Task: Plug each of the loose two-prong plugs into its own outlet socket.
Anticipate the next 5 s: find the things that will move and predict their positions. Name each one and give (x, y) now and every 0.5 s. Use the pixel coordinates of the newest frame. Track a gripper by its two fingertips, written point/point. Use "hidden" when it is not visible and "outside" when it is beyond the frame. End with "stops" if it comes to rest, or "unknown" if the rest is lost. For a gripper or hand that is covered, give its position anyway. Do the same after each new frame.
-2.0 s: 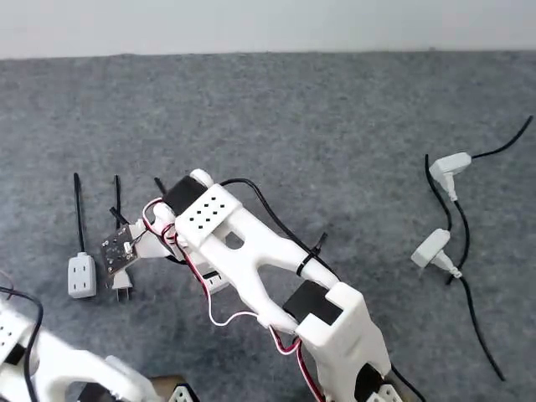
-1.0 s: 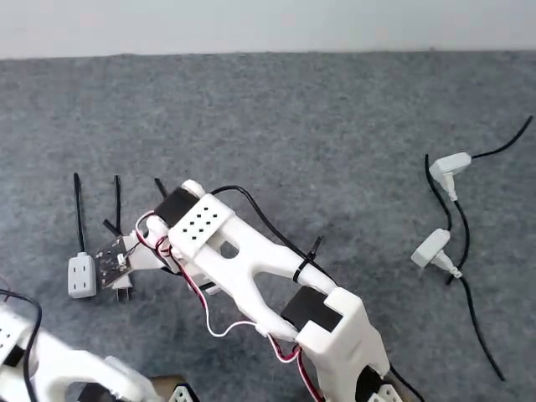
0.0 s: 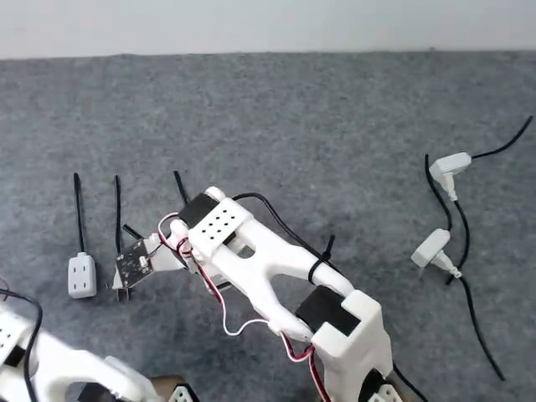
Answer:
white two-prong plug with black cord: (209, 266) (209, 255) (212, 250) stops
white outlet socket with black cord: (214, 269) (214, 258) (214, 252) stops
left gripper: outside outside (18, 214)/(78, 186) (34, 219)/(97, 194) (60, 231)/(128, 214) (76, 247)/(147, 239) (76, 262)/(144, 256) outside outside outside outside
right gripper: (205, 274)/(214, 259) (197, 265)/(212, 244) (209, 236)/(228, 211) (250, 208)/(273, 182) (268, 207)/(292, 181) (265, 216)/(289, 191) (266, 221)/(289, 197) (228, 230)/(251, 208) (164, 244)/(187, 222) (114, 256)/(138, 237) (101, 278)/(124, 259)

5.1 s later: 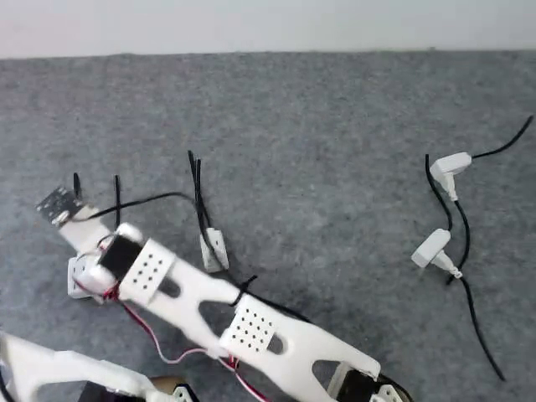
white two-prong plug with black cord: (121, 277) (121, 277) hidden hidden hidden hidden (152, 194) (158, 195) (167, 196) (176, 196) (179, 215)
left gripper: outside outside outside outside outside outside (0, 230)/(34, 202) (27, 222)/(71, 208) (73, 208)/(131, 219) (118, 195)/(192, 229) (136, 196)/(214, 239)
right gripper: (97, 283)/(121, 264) (109, 270)/(138, 258) (111, 271)/(135, 261) (113, 272)/(133, 264) (116, 273)/(130, 267) (126, 263)/(138, 256) (141, 222)/(152, 213) (151, 200)/(161, 188) (157, 201)/(168, 186) (163, 202)/(175, 183) (166, 220)/(177, 201)

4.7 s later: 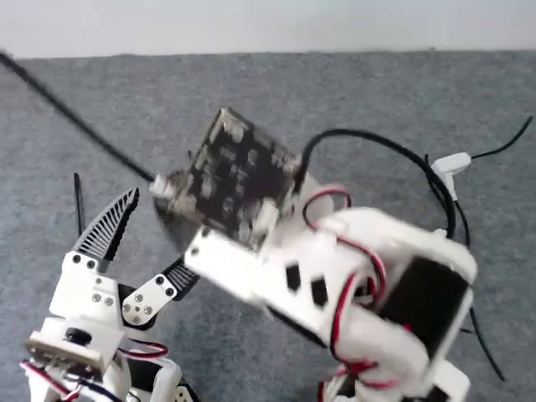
white two-prong plug with black cord: (180, 197) (178, 227) (165, 219) (167, 223) (185, 240) (217, 259) (225, 270) (202, 257) (179, 244) (163, 232) (147, 221)
left gripper: (137, 189)/(216, 234) (135, 200)/(212, 242) (142, 208)/(216, 259) (142, 208)/(216, 258) (136, 206)/(214, 247) (131, 203)/(215, 237) (132, 202)/(216, 237) (143, 202)/(215, 248) (155, 203)/(214, 260) (127, 197)/(191, 240) (98, 191)/(168, 221)
right gripper: (166, 203)/(178, 183) (167, 232)/(177, 213) (153, 224)/(162, 204) (155, 229)/(164, 209) (168, 243)/(178, 222) (190, 261)/(198, 238) (202, 274)/(210, 253) (185, 261)/(194, 241) (167, 248)/(178, 229) (162, 247)/(173, 223) (157, 247)/(169, 217)

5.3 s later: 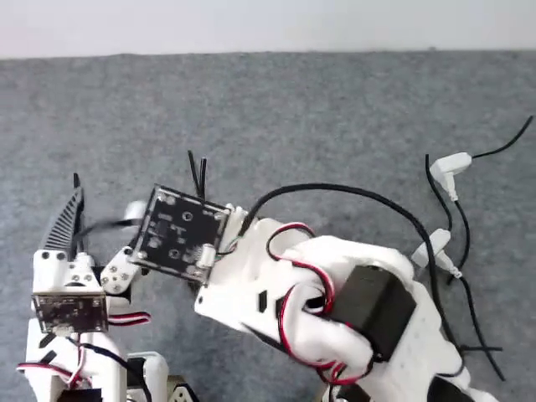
white two-prong plug with black cord: (137, 214) (130, 250) (122, 285) (119, 299) (119, 299) (119, 299) (119, 299) (119, 299) (116, 300) (117, 300) (133, 291)
left gripper: (81, 188)/(155, 209) (48, 209)/(111, 211) (15, 230)/(67, 214) (0, 263)/(21, 228) (0, 260)/(8, 233) (0, 263)/(1, 241) outside outside outside outside outside
right gripper: (153, 246)/(166, 213) (154, 240)/(171, 210) (155, 234)/(176, 208) (138, 246)/(162, 223) (117, 267)/(144, 249) (112, 275)/(140, 260) (113, 278)/(140, 264) (113, 279)/(138, 267) (115, 279)/(128, 273) (117, 277)/(124, 275) (130, 268)/(137, 266)

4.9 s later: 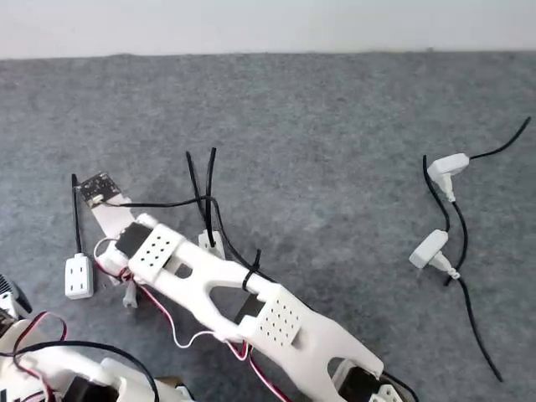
white two-prong plug with black cord: (130, 294) (146, 278) (167, 191) (181, 182) (193, 173) (200, 178) (182, 189) hidden (80, 249) hidden hidden
left gripper: outside (0, 276)/(0, 254) (0, 281)/(14, 250) (20, 261)/(64, 233) (54, 231)/(125, 218) (135, 211)/(203, 233) (109, 219)/(180, 231) outside outside outside outside
right gripper: (127, 271)/(134, 269) (141, 255)/(147, 254) (167, 169)/(174, 168) (183, 157)/(190, 155) (196, 143)/(203, 141) (202, 146)/(209, 143) (183, 160)/(189, 157) (132, 198)/(137, 193) (83, 242)/(87, 235) (70, 268)/(73, 261) (67, 285)/(70, 278)

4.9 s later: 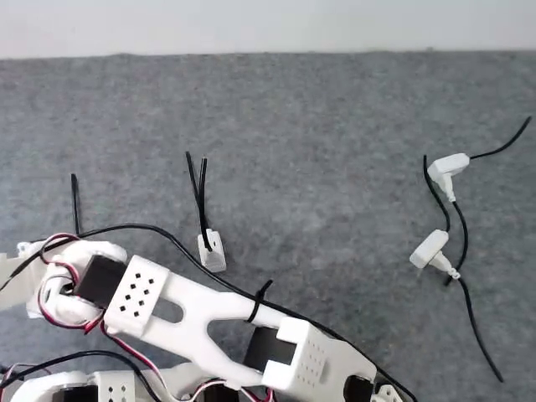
right gripper: (67, 285)/(70, 278) (68, 287)/(71, 281) (69, 291)/(71, 284) (67, 285)/(70, 278) (68, 283)/(70, 276) (69, 282)/(72, 275) (70, 281)/(73, 274) (70, 282)/(73, 276) (70, 284)/(73, 277) (71, 259)/(73, 253) (68, 197)/(71, 190)

